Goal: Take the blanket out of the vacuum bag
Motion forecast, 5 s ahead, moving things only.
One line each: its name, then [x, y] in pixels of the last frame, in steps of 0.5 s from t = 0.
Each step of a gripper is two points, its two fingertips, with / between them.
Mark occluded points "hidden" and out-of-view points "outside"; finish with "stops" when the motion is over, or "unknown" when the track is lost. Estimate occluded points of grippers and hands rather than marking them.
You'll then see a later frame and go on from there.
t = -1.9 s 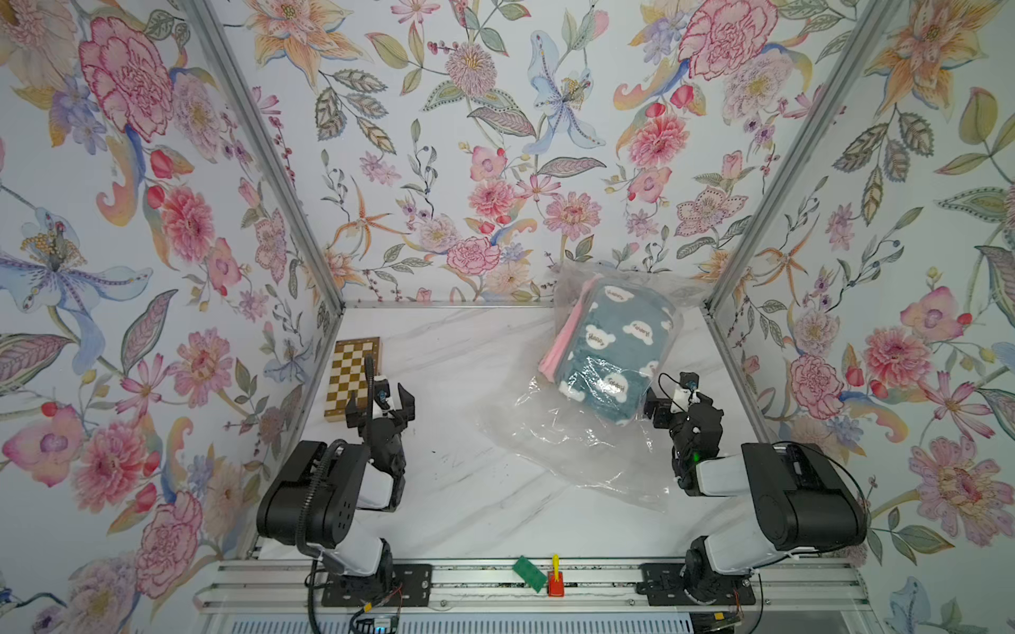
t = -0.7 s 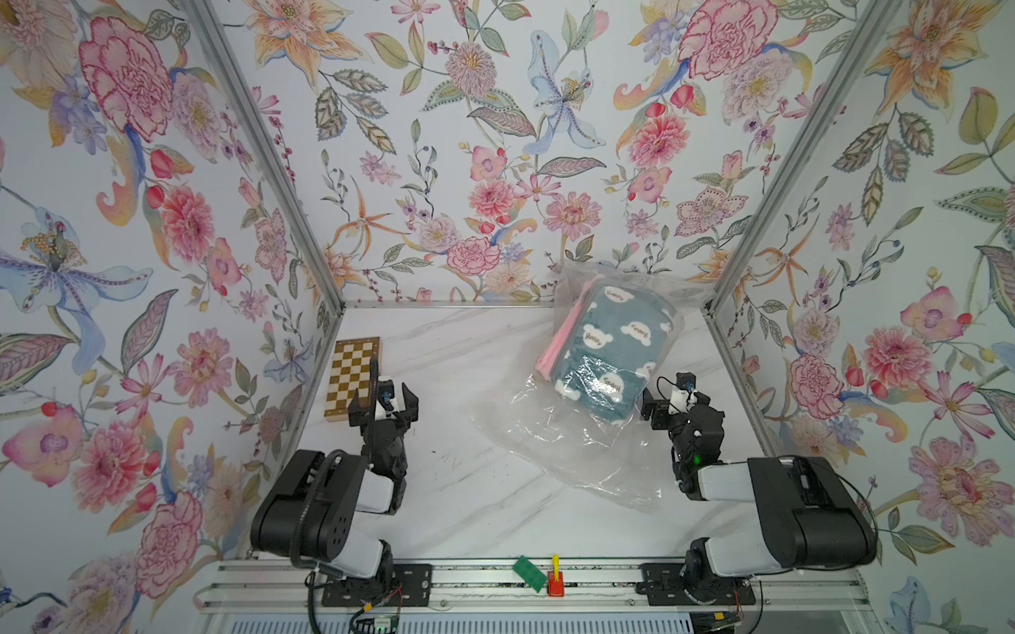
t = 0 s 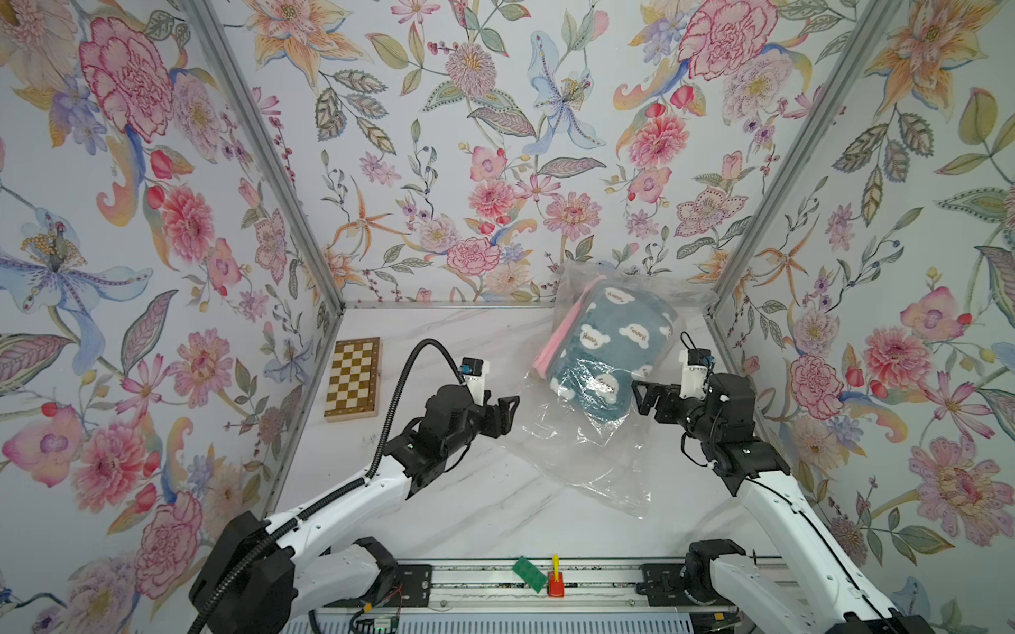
left gripper: [511, 403]/[520, 396] [525, 445]/[533, 441] [525, 456]/[533, 452] [527, 453]/[534, 449] [528, 453]/[536, 449] [530, 435]/[538, 431] [524, 401]/[530, 397] [527, 390]/[532, 380] [530, 391]/[535, 379] [529, 397]/[535, 383] [535, 440]/[548, 414]
right gripper: [631, 382]/[642, 409] [596, 414]/[612, 439] [593, 425]/[609, 452] [590, 428]/[607, 456] [587, 426]/[604, 456] [571, 435]/[591, 465] [542, 433]/[562, 466] [529, 428]/[546, 456] [537, 424]/[551, 449] [547, 420]/[558, 443] [556, 415]/[564, 435]

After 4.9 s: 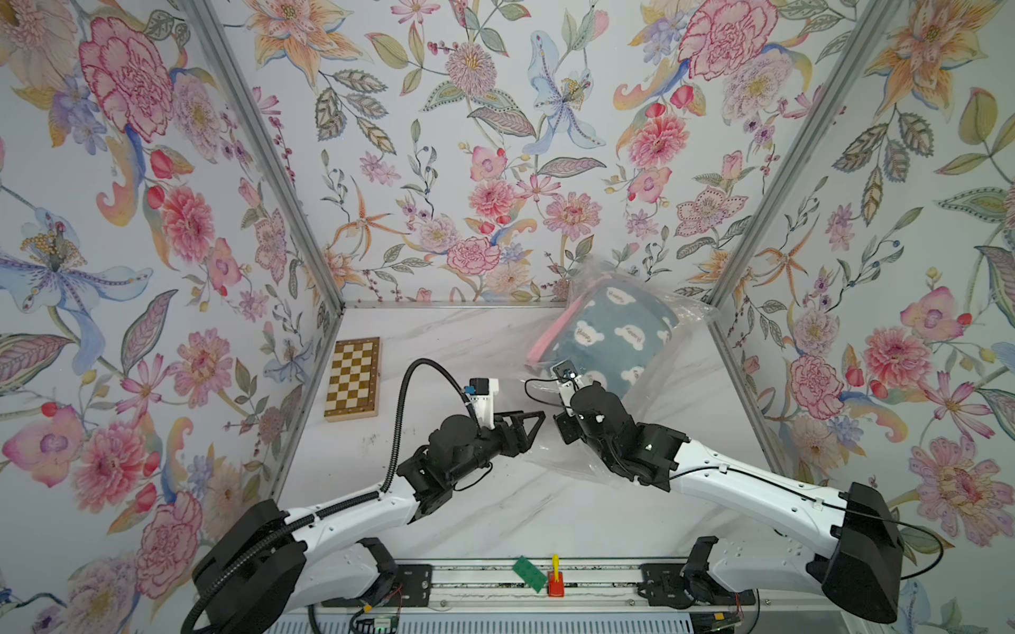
left gripper: [533, 437]/[546, 412] [546, 449]/[557, 423] [551, 441]/[561, 416] [557, 434]/[566, 409] [563, 426]/[571, 403] [569, 419]/[574, 397] [574, 415]/[577, 396] [577, 413]/[578, 396] [580, 411]/[581, 395] [584, 404]/[586, 391] [587, 396]/[589, 387]
right gripper: [555, 415]/[563, 436] [560, 414]/[568, 431] [564, 414]/[570, 431] [568, 415]/[573, 430] [573, 415]/[576, 430] [573, 417]/[576, 430] [573, 417]/[576, 430] [571, 417]/[574, 430] [569, 417]/[573, 430] [577, 410]/[580, 420] [587, 399]/[588, 406]

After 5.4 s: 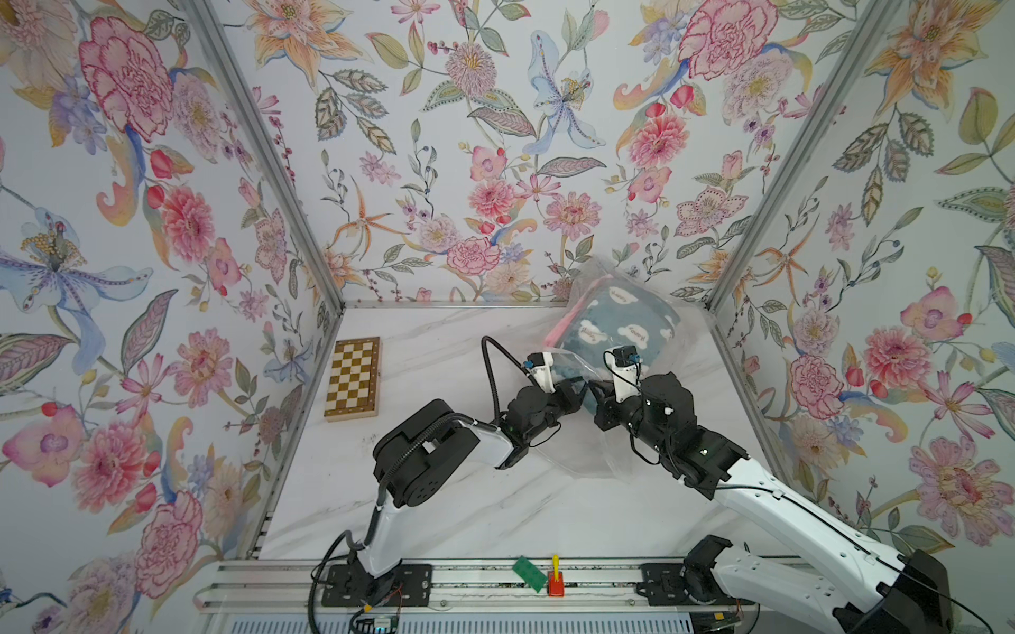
teal blanket with white clouds: [611, 342] [605, 352] [600, 362] [596, 369] [596, 369] [596, 369] [590, 373] [582, 377] [575, 381] [565, 392] [540, 395]
left gripper: [584, 388]/[585, 380] [580, 398]/[582, 390] [576, 407]/[579, 400] [568, 416]/[569, 410] [571, 422]/[576, 408] [571, 413]/[575, 403] [576, 403]/[578, 396] [573, 397]/[575, 391] [569, 392]/[571, 387] [562, 383]/[564, 377] [530, 365]/[531, 359]

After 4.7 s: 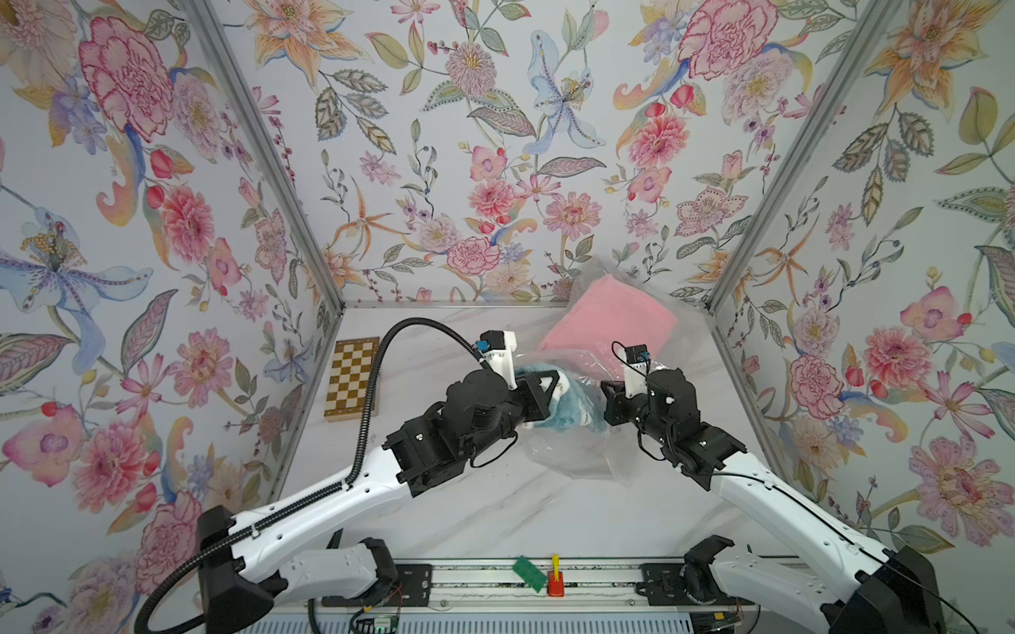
teal blanket with white clouds: [558, 398] [525, 392] [474, 360] [460, 347] [446, 334] [436, 317] [435, 306] [435, 347] stops
left gripper: [557, 377]/[558, 371] [506, 355]/[508, 349] [463, 323]/[462, 317] [448, 309]/[443, 302] [433, 295]/[426, 287] [432, 280]/[424, 270] [436, 298]/[429, 288] [444, 371]/[437, 360] [438, 378]/[429, 366] [466, 370]/[457, 357] [506, 361]/[497, 348]
right gripper: [599, 380]/[601, 385] [597, 383]/[598, 388] [596, 384]/[598, 388] [594, 385]/[595, 390] [591, 387]/[593, 391] [584, 386]/[586, 391] [580, 385]/[582, 390] [580, 386]/[582, 391] [579, 391]/[581, 395] stops

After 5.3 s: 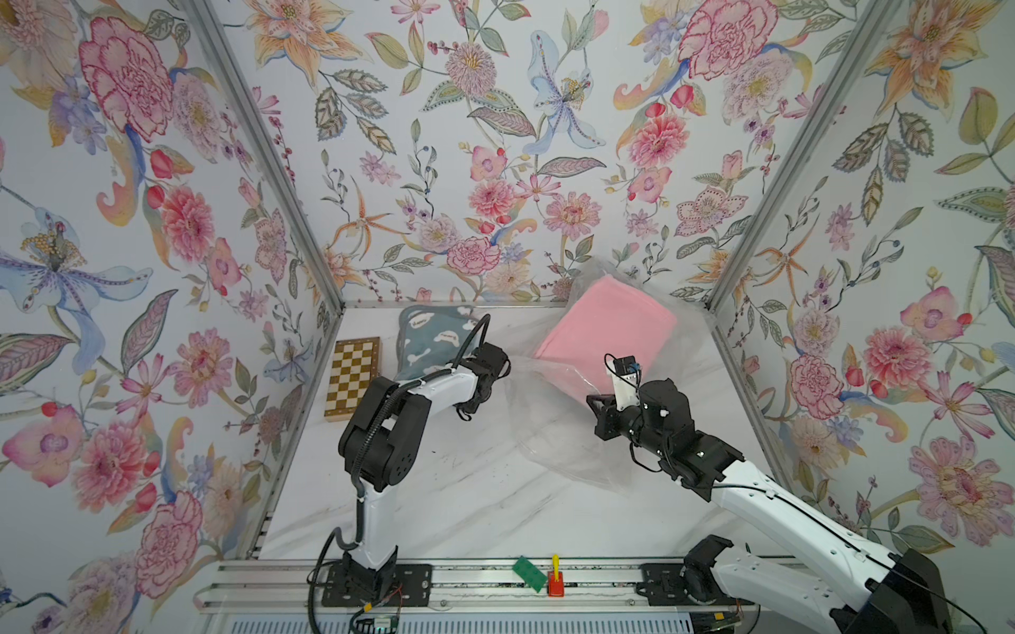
left gripper: [509, 366]/[501, 352] [495, 362]/[486, 349] [477, 348]/[469, 338] [483, 370]/[479, 358] [466, 386]/[461, 372] [442, 396]/[435, 382] [435, 400]/[428, 385] [426, 370]/[420, 358] [436, 374]/[431, 361] [456, 390]/[451, 377] [456, 387]/[451, 375]

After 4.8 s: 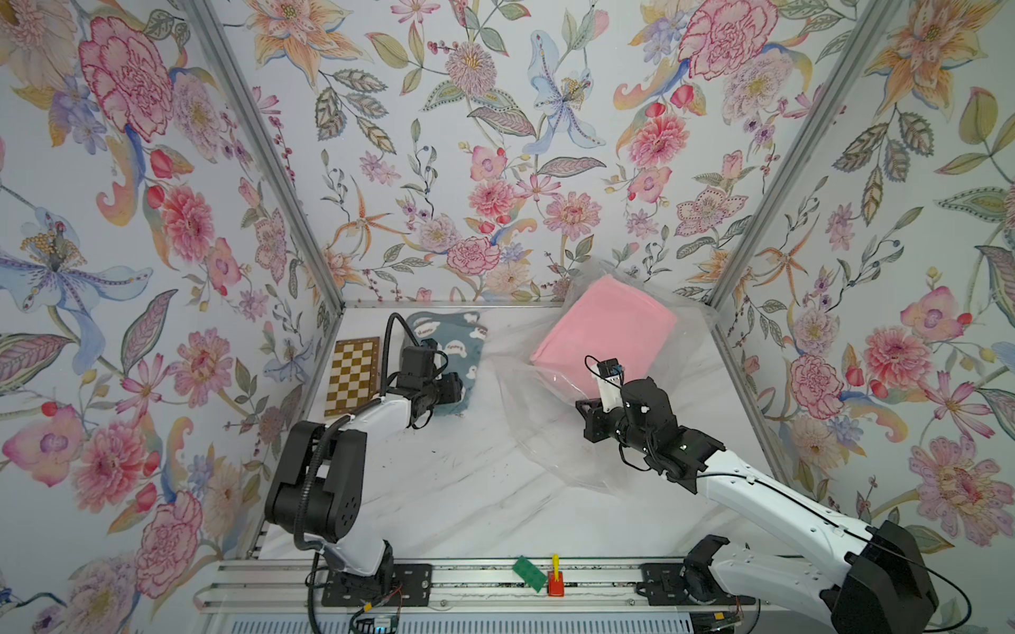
left gripper: [462, 387]/[457, 374] [447, 388]/[442, 376] [444, 385]/[438, 372] [437, 383]/[430, 370] [430, 380]/[423, 367] [435, 380]/[431, 366] [468, 405]/[472, 384] [515, 429]/[526, 403] [547, 428]/[555, 404] [569, 419]/[569, 398] [590, 409]/[582, 391]

